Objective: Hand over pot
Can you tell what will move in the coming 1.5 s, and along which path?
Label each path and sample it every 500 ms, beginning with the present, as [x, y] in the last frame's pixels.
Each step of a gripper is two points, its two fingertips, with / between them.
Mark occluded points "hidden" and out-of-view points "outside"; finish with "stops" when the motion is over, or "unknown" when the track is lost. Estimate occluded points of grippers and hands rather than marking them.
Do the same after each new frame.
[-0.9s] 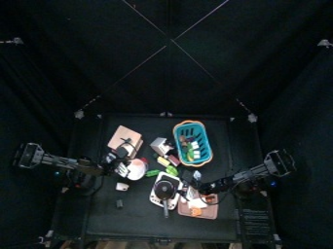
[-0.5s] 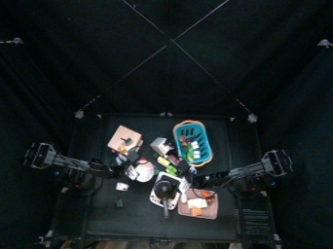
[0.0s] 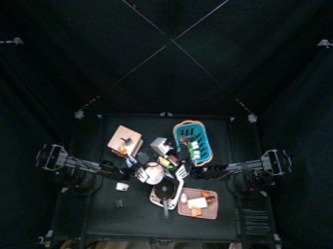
small white pot: [153, 173] [160, 177] [163, 176] [165, 175]
left gripper: [148, 181]/[150, 178] [153, 185]/[156, 182] [156, 184]/[159, 181] [158, 183]/[160, 180]

